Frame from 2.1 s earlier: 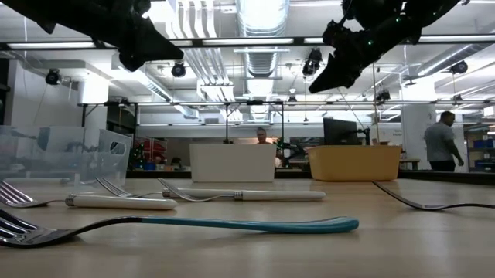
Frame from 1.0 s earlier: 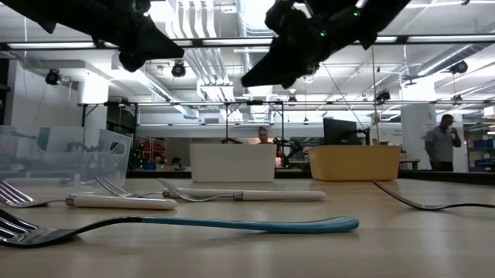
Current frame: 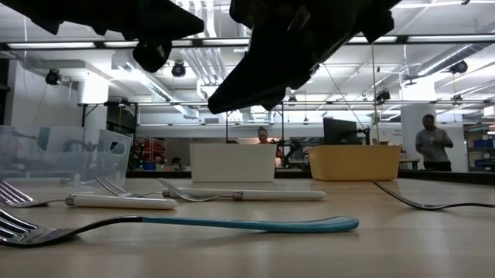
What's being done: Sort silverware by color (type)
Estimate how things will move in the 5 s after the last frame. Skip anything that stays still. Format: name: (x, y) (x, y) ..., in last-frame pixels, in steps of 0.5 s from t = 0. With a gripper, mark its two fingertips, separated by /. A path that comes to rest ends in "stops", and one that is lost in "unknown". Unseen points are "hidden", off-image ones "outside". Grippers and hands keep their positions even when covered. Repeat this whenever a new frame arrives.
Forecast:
white-handled fork: (172, 192) (172, 192) (172, 192) (171, 192) (171, 191) (178, 188) (189, 186) (203, 185) (206, 185) (262, 137) (261, 78)
white-handled fork: (242, 194) (242, 194) (242, 194) (241, 192) (234, 183) (238, 181) (248, 185) (252, 191) stops
robot's left gripper: (203, 28)/(203, 28) (206, 30)/(206, 30) (206, 25)/(206, 25) (208, 20)/(208, 20) (210, 17)/(210, 17) (211, 22)/(211, 22) (212, 22)/(212, 22) (216, 6)/(216, 6) outside outside (224, 4)/(224, 4)
robot's right gripper: (213, 99)/(213, 103) (215, 96)/(215, 99) (197, 151)/(199, 151) (184, 183)/(191, 179) (189, 202)/(196, 198) (192, 198)/(194, 198) (211, 179)/(212, 178) (218, 193)/(219, 192) (223, 188)/(223, 187) (260, 132)/(260, 132) (265, 84)/(266, 84)

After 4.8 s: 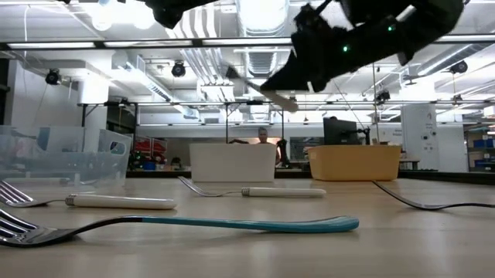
white-handled fork: (262, 90) (258, 61) (264, 94) (293, 146) (364, 224) (366, 225) (366, 225) (366, 225) (367, 225) (263, 203) (259, 81)
teal-handled fork: (172, 224) (172, 224) (172, 224) (172, 224) (172, 224) (172, 224) (172, 224) (172, 224) (172, 224) (164, 219) (153, 215)
robot's left gripper: outside (229, 27)/(229, 27) (232, 22)/(234, 15) outside (227, 9)/(227, 1) (224, 1)/outside (222, 3)/outside (221, 5)/outside outside outside outside
robot's right gripper: (261, 88)/(261, 88) (261, 61)/(262, 61) (253, 11)/(253, 11) outside (289, 59)/(289, 59) (309, 112)/(309, 112) (308, 128)/(297, 130) (325, 159)/(282, 161) (316, 202)/(287, 201) (321, 187)/(318, 187) (311, 105)/(309, 105)

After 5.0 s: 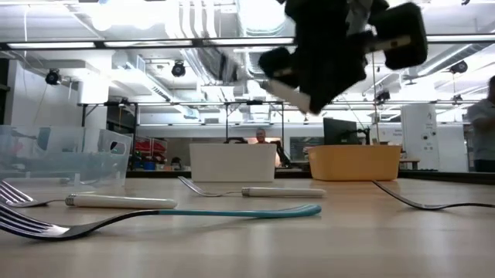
white-handled fork: (259, 81) hidden hidden hidden hidden hidden hidden (209, 17) (228, 30) (239, 36) (242, 33)
robot's left gripper: outside outside outside outside outside outside outside (206, 33)/(206, 33) (226, 46)/(226, 46) (235, 53)/(235, 52) (234, 50)/(234, 49)
robot's right gripper: (311, 105)/(309, 105) (280, 5)/(279, 6) outside outside (228, 3)/(228, 4) (228, 1)/(229, 2) (227, 21)/(229, 27) (245, 25)/(248, 36) outside/(240, 11) outside/(232, 4) outside

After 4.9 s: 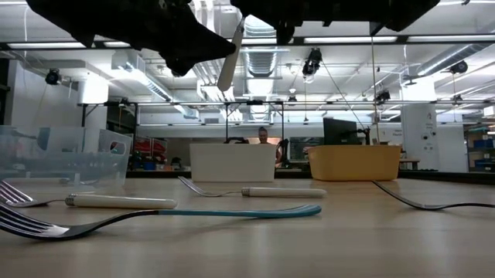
white-handled fork: (238, 32) (258, 34) (273, 39) (270, 51) (261, 56) (260, 56) (258, 56) (246, 53) (206, 59) (111, 84) (39, 107)
robot's left gripper: (233, 51)/(233, 50) (237, 53)/(239, 48) (237, 42)/(242, 39) (252, 52)/(262, 51) (252, 66)/(260, 67) (255, 66)/(257, 66) (251, 66)/(260, 67) (253, 67)/(255, 67) (213, 62)/(215, 62) (121, 95)/(120, 94) (30, 116)/(28, 116)
robot's right gripper: outside (240, 3)/(240, 3) (274, 22)/(274, 22) (269, 40)/(269, 40) (266, 41)/(266, 41) (266, 41)/(266, 41) (262, 39)/(262, 39) (261, 40)/(261, 41) (256, 43)/(263, 50) (266, 45)/(274, 50) (266, 48)/(273, 53)

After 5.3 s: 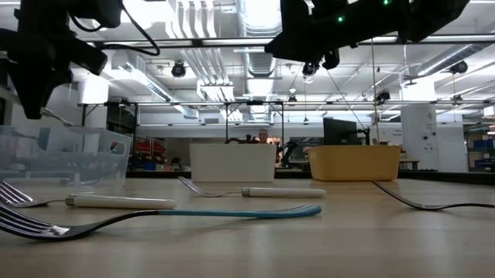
white-handled fork: (35, 108) (33, 121) (35, 134) (39, 150) (41, 168) (43, 176) stops
robot's left gripper: (34, 119)/(32, 119) (39, 134)/(37, 135) (39, 150)/(37, 151) (38, 154)/(35, 155) (42, 155)/(39, 157) (57, 149)/(53, 150) (156, 98)/(154, 97) (207, 48)/(206, 48) (206, 53)/(204, 53) (203, 59)/(202, 61) (191, 73)/(189, 75)
robot's right gripper: (265, 51)/(272, 55) (266, 55)/(272, 58) (266, 55)/(272, 59) (266, 55)/(272, 59) (266, 55)/(272, 59) (266, 55)/(272, 59) (262, 55)/(268, 61) (274, 83)/(280, 87) (335, 101)/(340, 111) (420, 89)/(429, 102) outside

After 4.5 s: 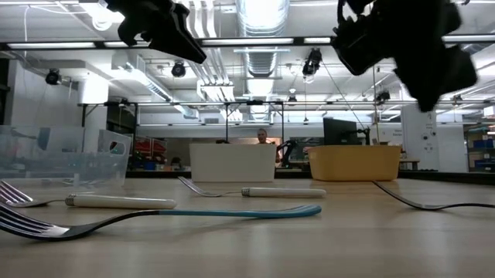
dark metal fork: (478, 205) (478, 205) (478, 205) (478, 205) (443, 176) (362, 121) (322, 109) (321, 117) hidden hidden hidden
robot's left gripper: (203, 59)/(202, 61) (191, 73)/(189, 75) (189, 75)/(187, 77) (189, 75)/(187, 77) (189, 75)/(187, 77) (189, 75)/(187, 77) (189, 75)/(187, 77) (187, 83)/(186, 85) (182, 97)/(181, 100) (175, 104)/(175, 106) (174, 105)/(174, 107)
robot's right gripper: (420, 89)/(429, 102) outside (480, 201)/(473, 198) (492, 232)/(490, 231) (428, 167)/(428, 167) (345, 119)/(345, 119) (307, 108)/(306, 108) (317, 122)/(317, 122) (330, 135)/(330, 135) (341, 148)/(341, 148) (324, 144)/(324, 144)

